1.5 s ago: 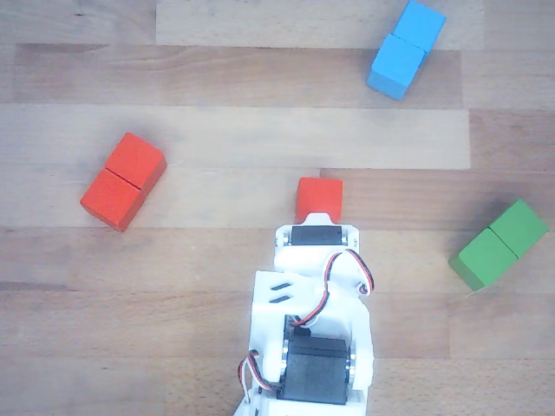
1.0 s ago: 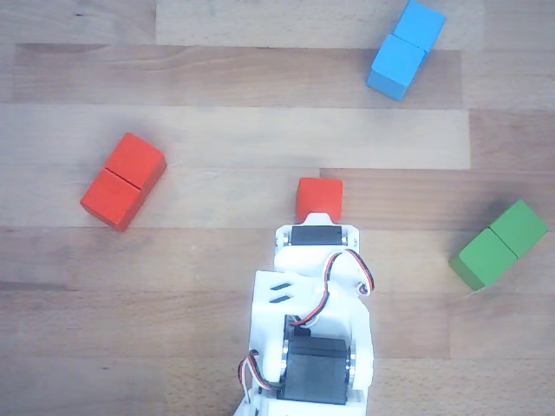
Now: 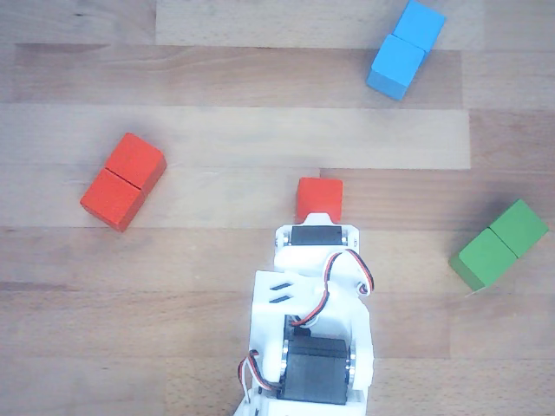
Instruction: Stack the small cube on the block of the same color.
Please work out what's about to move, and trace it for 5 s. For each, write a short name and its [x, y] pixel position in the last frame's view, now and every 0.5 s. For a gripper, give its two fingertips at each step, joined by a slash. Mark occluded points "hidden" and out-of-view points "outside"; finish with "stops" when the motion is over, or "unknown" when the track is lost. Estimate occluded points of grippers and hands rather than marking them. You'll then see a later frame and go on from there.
white robot gripper: [318, 215]/[318, 224] [318, 215]/[318, 224] [318, 215]/[318, 224] [324, 176]/[323, 185] [331, 128]/[330, 138] [331, 125]/[331, 137] [328, 169]/[326, 184] [328, 167]/[325, 200] [330, 152]/[325, 204] [327, 162]/[323, 214] [324, 175]/[320, 224]

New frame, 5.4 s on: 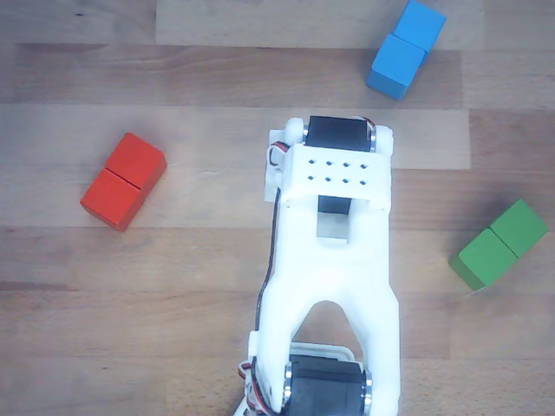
white robot gripper: [323, 176]/[319, 224] [323, 181]/[319, 223] [323, 184]/[319, 222] [324, 181]/[320, 220] [325, 175]/[322, 216] [295, 153]/[296, 195] [230, 152]/[241, 193] [132, 192]/[160, 227] [109, 176]/[137, 208] [112, 164]/[138, 194] [117, 148]/[140, 180]

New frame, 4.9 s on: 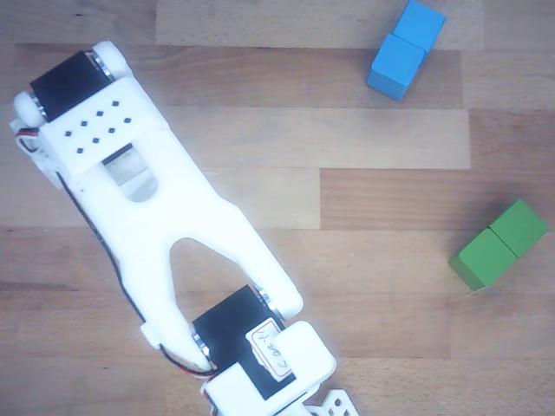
white robot gripper: [117, 148]/[140, 180] [116, 146]/[141, 180] [113, 140]/[141, 179] [174, 113]/[193, 161] [320, 90]/[318, 141] [374, 86]/[366, 132] [351, 156]/[347, 181] [339, 185]/[337, 201] [332, 199]/[331, 212] [325, 213]/[324, 222] [322, 215]/[321, 224]

